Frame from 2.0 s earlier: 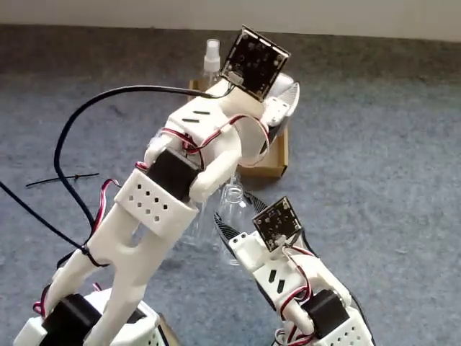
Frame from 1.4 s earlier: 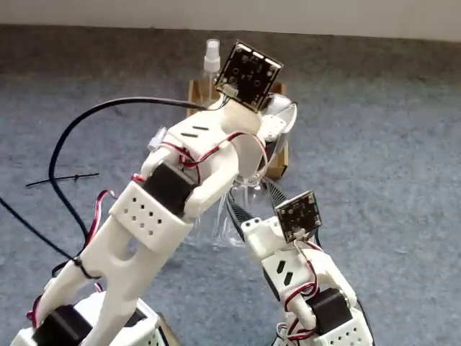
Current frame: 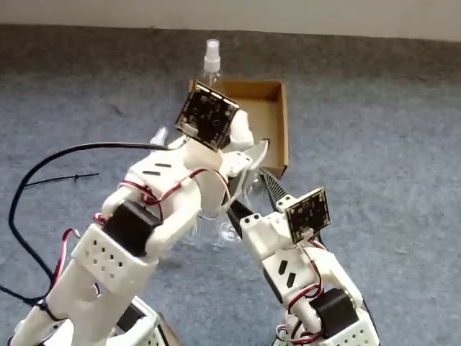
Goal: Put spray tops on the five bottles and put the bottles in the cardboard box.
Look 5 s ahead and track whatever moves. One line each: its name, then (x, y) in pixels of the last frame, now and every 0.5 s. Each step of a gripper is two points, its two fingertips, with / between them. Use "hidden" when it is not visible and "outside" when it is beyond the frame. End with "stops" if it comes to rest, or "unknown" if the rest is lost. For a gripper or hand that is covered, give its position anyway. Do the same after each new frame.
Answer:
clear plastic bottle: (240, 205) (240, 205) (240, 205) (240, 205) (243, 203) (255, 186) (236, 152) (204, 168) (200, 168) (202, 145) (197, 121)
white spray top: (242, 138) (251, 149) (255, 153) (255, 155) (258, 156) (267, 139) (248, 98) (209, 117) (209, 118) (211, 95) (205, 71)
left gripper: (234, 120)/(269, 140) (237, 121)/(276, 141) (234, 102)/(276, 120) (226, 94)/(267, 111) (197, 111)/(236, 127) (111, 127)/(153, 130) (133, 170)/(172, 178) (165, 175)/(202, 200) (169, 174)/(208, 200) (160, 174)/(204, 194) (138, 171)/(183, 180)
right gripper: (223, 188)/(261, 170) (223, 188)/(261, 170) (223, 188)/(261, 170) (223, 188)/(261, 170) (226, 187)/(264, 169) (236, 170)/(275, 153) (218, 132)/(257, 119) (186, 156)/(222, 138) (182, 154)/(216, 137) (187, 127)/(220, 114) (182, 102)/(213, 89)

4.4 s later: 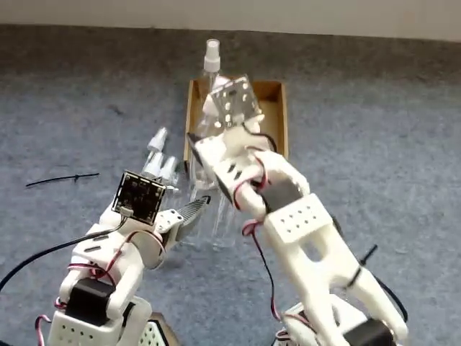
clear plastic bottle: (204, 151) (197, 121) (201, 119) (205, 118) (207, 123) (207, 121) (206, 119) (206, 117) (211, 116) stops
white spray top: (213, 102) (204, 71) (209, 74) (213, 77) (214, 88) (213, 87) (210, 84) (210, 83) (215, 81) stops
left gripper: (166, 175)/(210, 197) (140, 172)/(184, 181) (133, 169)/(179, 177) (125, 167)/(174, 174) (121, 166)/(171, 172) stops
right gripper: (189, 133)/(222, 120) (181, 102)/(212, 89) (186, 102)/(217, 88) (191, 102)/(221, 87) (193, 109)/(221, 94) (193, 107)/(221, 92) (192, 104)/(219, 88) (191, 102)/(219, 86) (194, 102)/(224, 84) stops

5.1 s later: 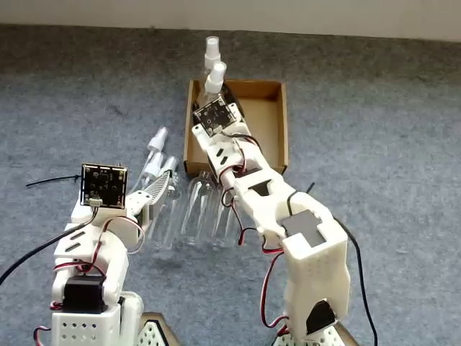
clear plastic bottle: (227, 210) (227, 210) (227, 210) (227, 210) (227, 210) (227, 210) (227, 210) (227, 210) (227, 210) (241, 214) (256, 218)
right gripper: (194, 102)/(224, 84) (194, 102)/(227, 82) (194, 103)/(230, 81) (194, 99)/(232, 77) (194, 82)/(237, 61) (205, 96)/(252, 78) (231, 165)/(277, 153) (215, 204)/(250, 192) (207, 220)/(241, 209) (226, 230)/(257, 220) (245, 240)/(272, 232)

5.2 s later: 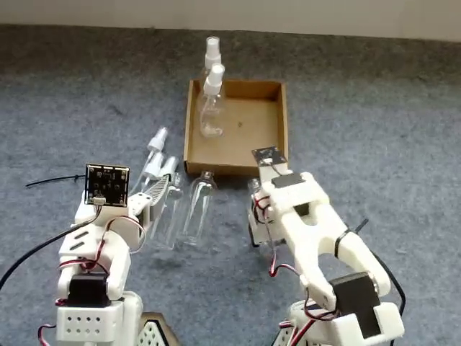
clear plastic bottle: (261, 220) (322, 219) (370, 219) (363, 214) hidden hidden hidden hidden hidden (318, 189) (282, 225)
left gripper: (125, 168)/(170, 174) (125, 168)/(170, 174) (125, 168)/(170, 174) (125, 168)/(170, 174) (125, 168)/(170, 174) (125, 168)/(170, 174) (125, 168)/(170, 174) (125, 168)/(170, 174) (119, 167)/(164, 172) (88, 166)/(130, 170) (99, 127)/(136, 130)
right gripper: (253, 244)/(278, 236) (311, 240)/(339, 236) (357, 238)/(386, 233) (354, 230)/(381, 218) (344, 220)/(370, 204) (336, 218)/(362, 203) (339, 227)/(364, 216) (345, 210)/(373, 202) (352, 176)/(385, 176) (295, 186)/(337, 179) (258, 224)/(299, 209)

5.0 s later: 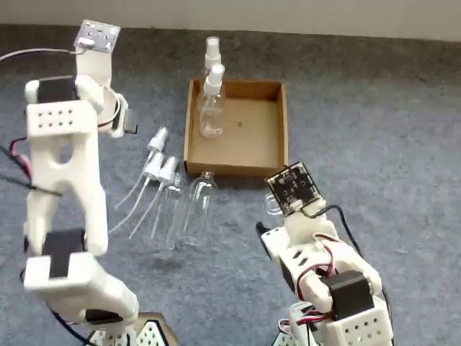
clear plastic bottle: (282, 225) (279, 226) (279, 226) (279, 226) (264, 217) (225, 212) (203, 214) (197, 221) stops
white spray top: (153, 149) (153, 149) (150, 149) hidden (92, 155) (114, 123) (154, 86) (164, 112) (177, 127) (167, 127) (160, 137)
left gripper: (99, 127)/(136, 130) (138, 126)/(167, 130) (144, 138)/(158, 143) (97, 99)/(114, 103) (82, 108)/(106, 110) (103, 92)/(132, 93) (145, 55)/(171, 58) (153, 84)/(182, 87) (170, 102)/(195, 104) (156, 101)/(183, 103) (146, 114)/(176, 114)
right gripper: (258, 224)/(299, 209) (256, 226)/(296, 210) (256, 226)/(296, 210) (256, 225)/(296, 209) (241, 215)/(279, 198) (201, 212)/(235, 190) (179, 216)/(207, 189) (172, 225)/(195, 196) (172, 228)/(195, 199) stops

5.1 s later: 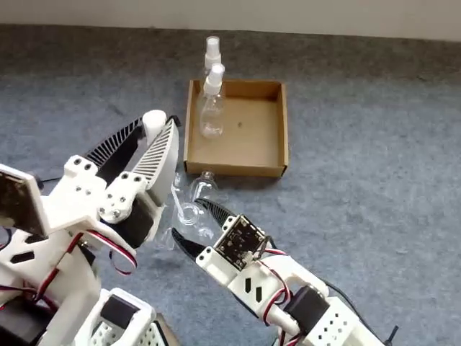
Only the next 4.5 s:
clear plastic bottle: (197, 224) (197, 224) (197, 224) (198, 226) (198, 227) (197, 225) (197, 225) (197, 225) (206, 217) (216, 193)
white spray top: (158, 140) (173, 141) (170, 134) (175, 148) (177, 172) (178, 200) (181, 209) (186, 206) (197, 196) (210, 166)
left gripper: (144, 118)/(175, 118) (162, 119)/(189, 120) (159, 112)/(186, 113) (165, 124)/(189, 125) (171, 141)/(202, 148) (155, 139)/(203, 154) (133, 147)/(179, 158) (131, 150)/(174, 159) (109, 149)/(154, 155) (86, 156)/(130, 156)
right gripper: (172, 228)/(195, 200) (172, 228)/(195, 200) (172, 228)/(195, 200) (172, 231)/(195, 201) (172, 231)/(195, 202) (173, 229)/(196, 200) (173, 229)/(196, 200) (173, 229)/(196, 200) (182, 219)/(209, 192) (193, 189)/(224, 165)

